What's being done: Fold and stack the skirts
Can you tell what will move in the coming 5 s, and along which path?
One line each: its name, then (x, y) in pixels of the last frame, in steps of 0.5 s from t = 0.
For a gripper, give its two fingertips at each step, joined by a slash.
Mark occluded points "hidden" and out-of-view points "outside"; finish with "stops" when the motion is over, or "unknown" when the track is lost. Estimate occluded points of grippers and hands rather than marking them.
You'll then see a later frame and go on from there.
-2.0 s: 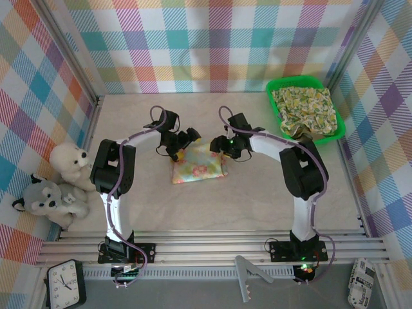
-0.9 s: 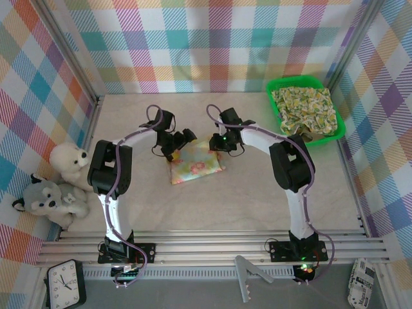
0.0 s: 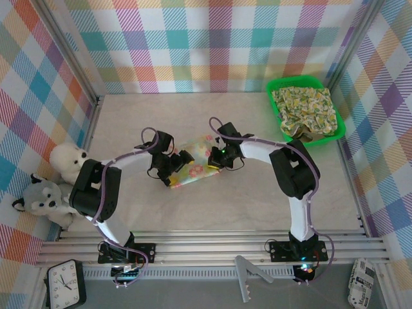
pastel floral skirt: (191, 162) (191, 160) (191, 160) (189, 159) (186, 157) (164, 151) (146, 140) (139, 137) stops
robot's left gripper: (176, 179)/(191, 164) (167, 172)/(185, 161) (176, 156)/(192, 154) (185, 161)/(201, 160) (180, 163)/(201, 160) (154, 154)/(175, 153) (132, 142)/(152, 144) (130, 139)/(149, 142) (127, 139)/(146, 141) (129, 126)/(149, 123) (143, 138)/(160, 126)
robot's right gripper: (210, 165)/(210, 165) (206, 158)/(214, 162) (224, 140)/(243, 149) (238, 144)/(257, 153) (243, 143)/(263, 152) (247, 140)/(267, 150) (255, 135)/(278, 143) (256, 138)/(279, 146) (259, 138)/(282, 145) (299, 121)/(321, 130) (316, 117)/(332, 124)

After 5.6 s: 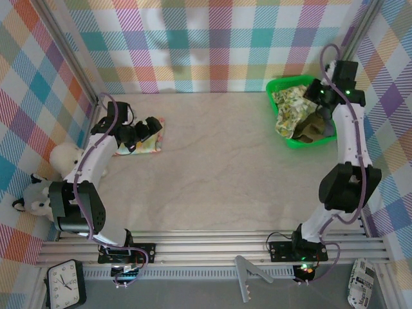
lemon print skirt: (296, 108) (251, 104) (229, 136) (233, 144) (238, 152) (239, 155) (239, 155) (238, 156) (243, 157) (253, 160) (255, 166)
robot's left gripper: (142, 142)/(159, 129) (144, 140)/(160, 127) (146, 140)/(162, 126) (173, 149)/(193, 142) (190, 161)/(210, 156) (191, 167)/(208, 159) (189, 166)/(207, 158) (182, 160)/(202, 151) (178, 162)/(198, 153) (181, 142)/(203, 140) (201, 145)/(221, 151)
robot's right gripper: (308, 92)/(308, 92) (241, 69)/(241, 69) (250, 94)/(252, 95) (253, 131)/(272, 139) (246, 160)/(259, 172) (224, 182)/(238, 186) (229, 171)/(243, 173) (239, 167)/(249, 162) (243, 165)/(243, 165) (271, 135)/(271, 135) (289, 122)/(289, 122)

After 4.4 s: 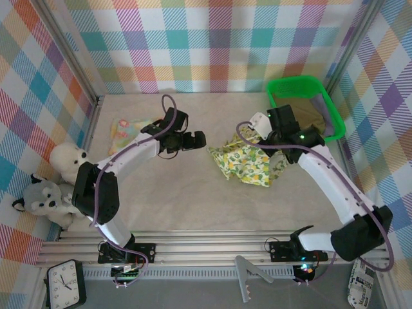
lemon print skirt: (249, 159) (257, 165) (240, 167) (222, 168) (217, 168) (219, 167) (218, 157) (216, 113) (204, 123) (182, 133) (178, 149)
robot's left gripper: (180, 146)/(201, 142) (199, 144)/(219, 149) (200, 143)/(218, 151) (202, 155)/(217, 163) (205, 170)/(217, 177) (204, 183)/(206, 184) (191, 155)/(191, 155) (168, 74)/(169, 74) (166, 79)/(166, 80) (161, 77)/(161, 77) (194, 103)/(194, 103)
robot's right gripper: (265, 138)/(265, 137) (295, 124)/(295, 124) (255, 100)/(255, 100) (249, 127)/(250, 127) (253, 145)/(253, 145) (253, 147)/(253, 147) (256, 128)/(256, 128) (261, 83)/(261, 83) (256, 100)/(256, 100) (262, 112)/(262, 112) (236, 134)/(244, 126)

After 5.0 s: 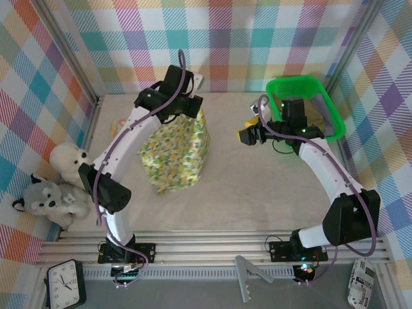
lemon print skirt: (176, 149) (207, 148) (205, 152) (204, 154) (206, 153) (208, 151) (208, 148) (207, 143) (226, 159) (232, 168) (229, 164)
robot's left gripper: (194, 103)/(194, 103) (195, 110)/(195, 110) (181, 159)/(181, 159) (174, 172)/(174, 172) (172, 170)/(172, 170) (170, 169)/(170, 169) (161, 108)/(161, 108) (157, 82)/(157, 82) (200, 105)/(206, 105) (197, 134)/(217, 131) (197, 136)/(215, 130)
robot's right gripper: (237, 133)/(244, 125) (231, 144)/(239, 134) (222, 163)/(226, 149) (219, 157)/(221, 142) (216, 157)/(217, 146) (219, 147)/(219, 147) (237, 108)/(237, 108) (252, 106)/(252, 106) (259, 112)/(262, 110) (253, 130)/(273, 133) (249, 141)/(265, 151)

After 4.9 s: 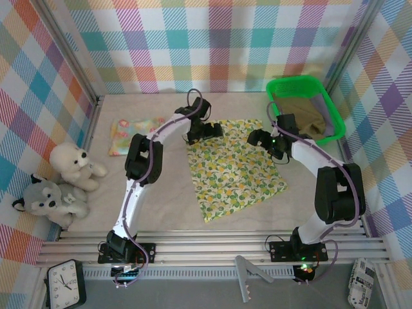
lemon print skirt: (232, 166) (219, 153) (219, 151) (217, 150) (216, 150) stops
robot's left gripper: (199, 142)/(218, 136) (191, 136)/(209, 130) (200, 176)/(218, 166) (190, 171)/(209, 162) (194, 186)/(211, 173) (181, 184)/(199, 172) (158, 197)/(177, 184) (158, 195)/(175, 182) (159, 196)/(175, 184) (165, 196)/(175, 188) (169, 192)/(173, 189)
robot's right gripper: (250, 141)/(267, 150) (237, 157)/(253, 168) (238, 163)/(254, 175) (233, 156)/(248, 169) (221, 141)/(235, 155) (238, 151)/(254, 164) (253, 181)/(262, 188) (252, 180)/(259, 185) (253, 182)/(257, 185) (253, 180)/(253, 180) (253, 181)/(253, 182)

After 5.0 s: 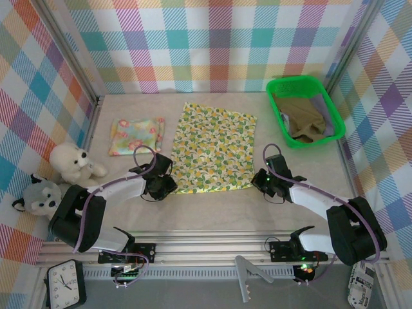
lemon print skirt: (214, 149) (214, 152) (212, 142) (211, 140) (210, 138) (210, 137) (210, 137) (211, 141) (212, 154) (212, 153) (215, 152)
robot's left gripper: (169, 192)/(173, 189) (168, 189)/(168, 189) (165, 135)/(165, 135) (171, 112)/(171, 112) (172, 109)/(172, 109) (180, 106)/(181, 105) (178, 123)/(197, 115) (185, 140)/(202, 131) (185, 159)/(202, 147) (189, 131)/(203, 119) (185, 133)/(201, 122)
robot's right gripper: (253, 181)/(253, 182) (255, 181)/(255, 181) (259, 152)/(259, 152) (258, 132)/(258, 132) (255, 125)/(255, 126) (255, 127)/(256, 128) (236, 117)/(250, 130) (225, 133)/(239, 145) (222, 139)/(237, 149) (210, 124)/(222, 135) (227, 122)/(238, 134)

